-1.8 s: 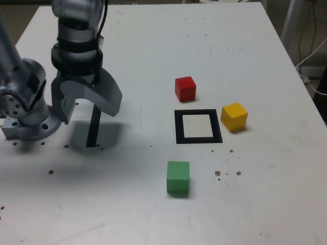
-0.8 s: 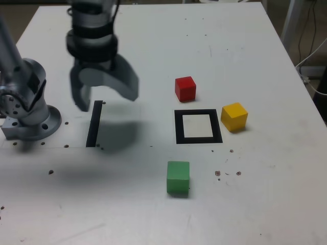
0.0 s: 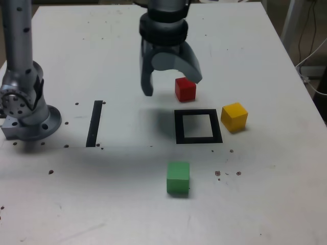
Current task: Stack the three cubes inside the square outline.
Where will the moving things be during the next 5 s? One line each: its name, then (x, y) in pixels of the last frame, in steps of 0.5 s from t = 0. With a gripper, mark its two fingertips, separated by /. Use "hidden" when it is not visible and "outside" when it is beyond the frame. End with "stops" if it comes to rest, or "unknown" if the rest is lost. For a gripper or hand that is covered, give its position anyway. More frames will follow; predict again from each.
red cube: (185, 89) (185, 89) (185, 89) (185, 89) (184, 88) (191, 100) (195, 112) (197, 115) (194, 117) stops
gripper: (194, 91)/(151, 88) (202, 92)/(165, 89) (189, 97)/(177, 96) (187, 99)/(175, 98) (187, 98)/(175, 97) (197, 113)/(183, 111) (199, 124)/(186, 121) (201, 126)/(187, 124) (222, 133)/(181, 125) (221, 120)/(178, 114) (231, 96)/(186, 93)

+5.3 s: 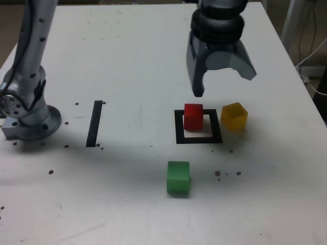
yellow cube: (235, 117) (235, 117) (235, 117) (237, 117) (236, 112) (226, 104) (207, 95) (193, 89) (197, 98) (196, 102) (196, 103)
gripper: (244, 87)/(199, 88) (263, 108)/(220, 109) (258, 125)/(223, 123) (238, 125)/(226, 124) (236, 126)/(224, 125) (234, 107)/(221, 106) (205, 101)/(191, 98) (198, 100)/(184, 97) (200, 109)/(187, 106) (212, 116)/(186, 110) (223, 119)/(180, 107)

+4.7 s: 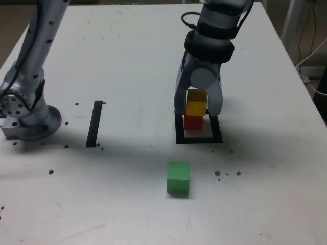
green cube: (178, 178) (178, 178) (178, 178) (178, 178) (178, 178) (178, 178) (173, 176) (167, 129) (172, 101) (185, 94) (197, 86)
gripper: (225, 119)/(183, 108) (224, 105)/(179, 96) (211, 117)/(159, 107) (215, 177)/(162, 163) (197, 190)/(155, 177) (174, 189)/(160, 185) (174, 189)/(160, 185) (166, 140)/(151, 136) (181, 94)/(166, 92) (202, 89)/(188, 87) (203, 95)/(190, 93)

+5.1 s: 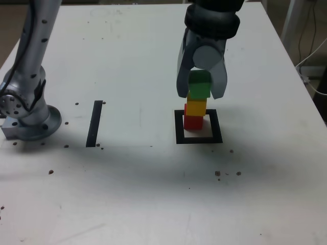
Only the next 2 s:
gripper: (203, 97)/(190, 94) (222, 106)/(181, 96) (224, 104)/(178, 93) (214, 85)/(166, 77) (158, 83)/(110, 76)

